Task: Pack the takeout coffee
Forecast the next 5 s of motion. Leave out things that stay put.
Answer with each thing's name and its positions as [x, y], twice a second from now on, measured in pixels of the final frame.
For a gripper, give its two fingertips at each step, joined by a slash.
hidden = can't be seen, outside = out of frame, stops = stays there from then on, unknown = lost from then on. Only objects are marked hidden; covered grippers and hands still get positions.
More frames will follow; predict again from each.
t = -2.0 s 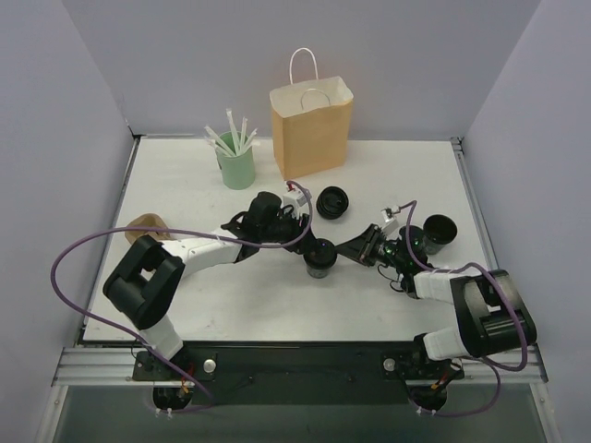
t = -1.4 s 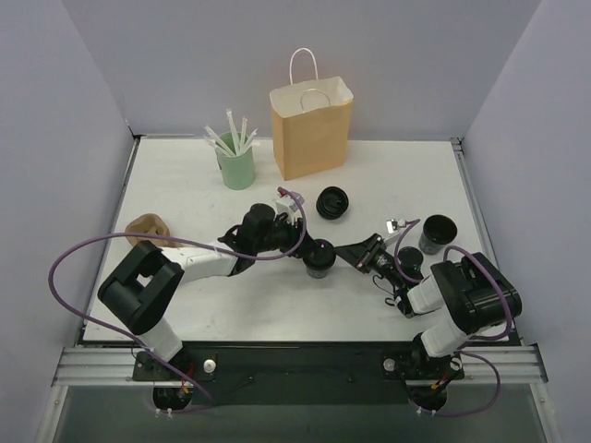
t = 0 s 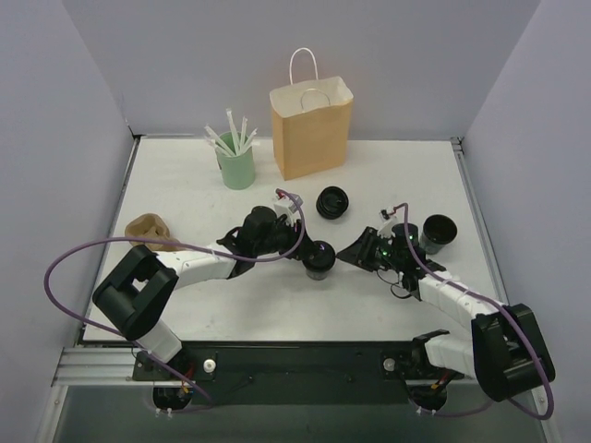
black lidded coffee cup: [319, 260] [318, 260] [314, 260] [315, 260] [313, 260] [312, 261] [318, 264] [362, 255] [392, 244] [392, 240] [390, 236]
robot's left gripper: [308, 247]/[318, 251] [304, 249]/[315, 251] [295, 257]/[310, 255] [295, 256]/[311, 254] [283, 247]/[299, 246] [283, 254]/[295, 254] [274, 257]/[287, 258] [239, 263]/[255, 267] stops
robot's right gripper: [337, 256]/[339, 258] [338, 262]/[345, 265] [330, 259]/[345, 265] [319, 250]/[333, 255] [317, 246]/[324, 248] [317, 249]/[324, 249] [325, 252]/[331, 252] [375, 243]/[380, 245] [408, 231]/[411, 234] [406, 228]/[408, 231] [405, 225]/[408, 229]

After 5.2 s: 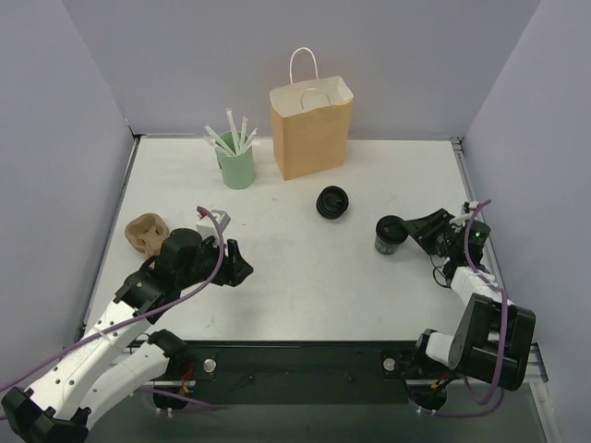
brown paper bag: [311, 127] [311, 127] [311, 127] [311, 127] [311, 126] [311, 126] [313, 125] [315, 120] [310, 105] [292, 214] [292, 226]
robot's left gripper: [236, 264]/[253, 269] [234, 263]/[253, 268] [232, 183]/[257, 182] [267, 115]/[287, 109] [270, 119]/[287, 112] [267, 114]/[284, 105] [273, 108]/[277, 106] [285, 100]/[285, 99] [256, 81]/[257, 81] [243, 211]/[243, 211] [244, 226]/[252, 224]
robot's right gripper: [404, 223]/[409, 230] [406, 213]/[415, 222] [382, 222]/[395, 227] [357, 269]/[370, 269] [358, 271]/[371, 271] [357, 270]/[370, 270] [354, 268]/[367, 268] [357, 267]/[371, 267] [368, 249]/[383, 249] [383, 264]/[397, 263] [373, 260]/[388, 262]

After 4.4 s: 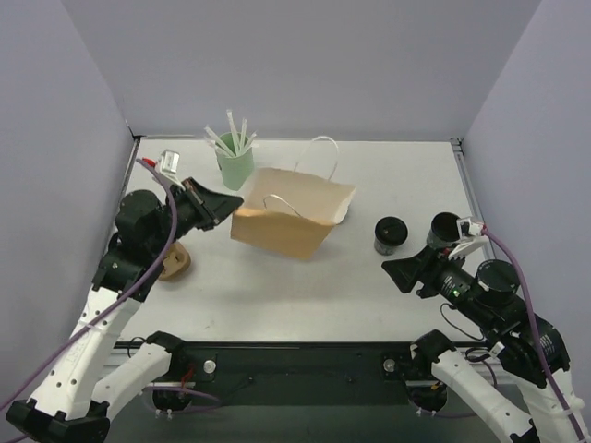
brown paper bag: [292, 212] [292, 224] [293, 234] stops
robot's left gripper: [241, 196]/[241, 196] [246, 225]/[251, 223] [231, 223]/[244, 221] [191, 214]/[218, 206] [145, 230]/[170, 214] [148, 254]/[161, 240] [150, 253]/[164, 241] [147, 248]/[161, 237] [148, 247]/[159, 240] [142, 251]/[153, 243] [146, 253]/[155, 244]
robot's right gripper: [383, 261]/[396, 260] [375, 265]/[390, 267] [358, 229]/[375, 231] [356, 232]/[374, 231] [359, 244]/[376, 245] [367, 247]/[384, 248] [363, 244]/[380, 245] [363, 244]/[380, 245] [365, 244]/[381, 245] [366, 243]/[383, 245] [365, 237]/[381, 239]

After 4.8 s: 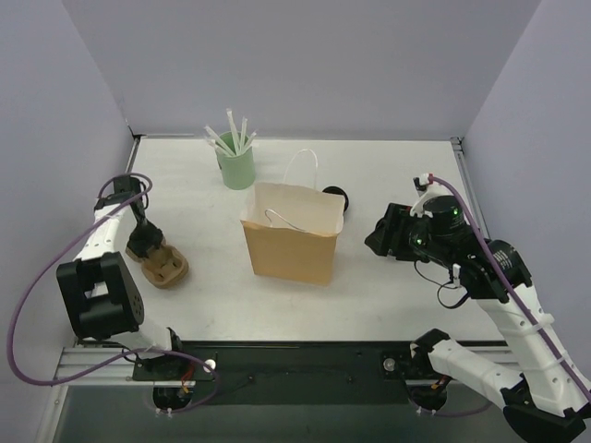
brown cardboard cup carrier: [154, 255] [153, 254] [152, 254] [150, 254] [150, 252] [155, 244] [163, 241] [171, 237] [176, 235] [176, 235] [173, 230]
robot's left gripper: [146, 256]/[156, 248] [143, 252]/[154, 243] [143, 257]/[156, 247] [139, 255]/[154, 246] [141, 255]/[153, 248] [147, 247]/[158, 240] [151, 226]/[165, 219] [158, 231]/[175, 222] [168, 233]/[185, 228] [165, 233]/[182, 229] [165, 226]/[179, 223]

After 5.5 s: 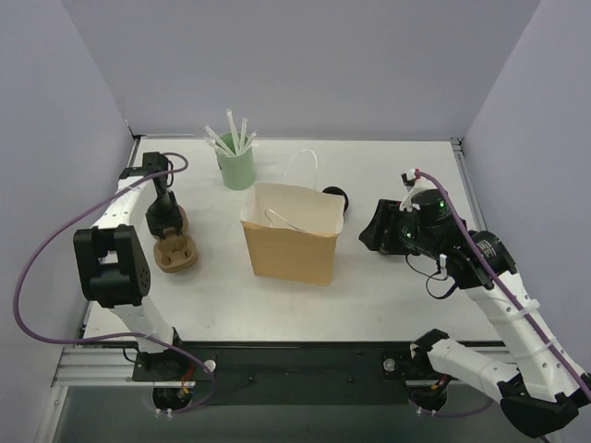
brown cardboard cup carrier: [172, 238] [174, 238] [175, 239] [175, 240] [175, 240] [170, 235] [168, 233] [172, 223] [174, 217] stops
robot's left gripper: [164, 237]/[177, 234] [164, 237]/[178, 233] [159, 230]/[173, 225] [162, 235]/[178, 230] [165, 237]/[178, 233] [159, 226]/[171, 222] [153, 220]/[165, 217] [156, 215]/[162, 213] [151, 237]/[162, 231] [154, 230]/[164, 224] [151, 233]/[164, 227]

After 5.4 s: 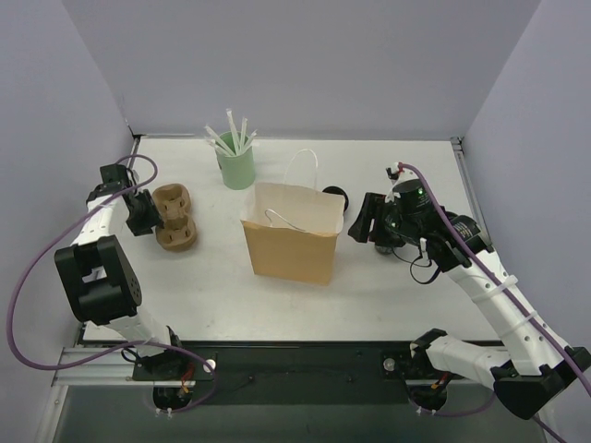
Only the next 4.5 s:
robot's left gripper: [152, 233]/[163, 227] [158, 230]/[161, 229] [160, 225]/[161, 224] [162, 211]/[163, 211] [156, 212]/[162, 210] [170, 208]/[178, 206] [168, 205]/[177, 203] stops
robot's right gripper: [350, 232]/[366, 234] [347, 232]/[363, 234] [341, 231]/[357, 232] [335, 232]/[351, 233] stops

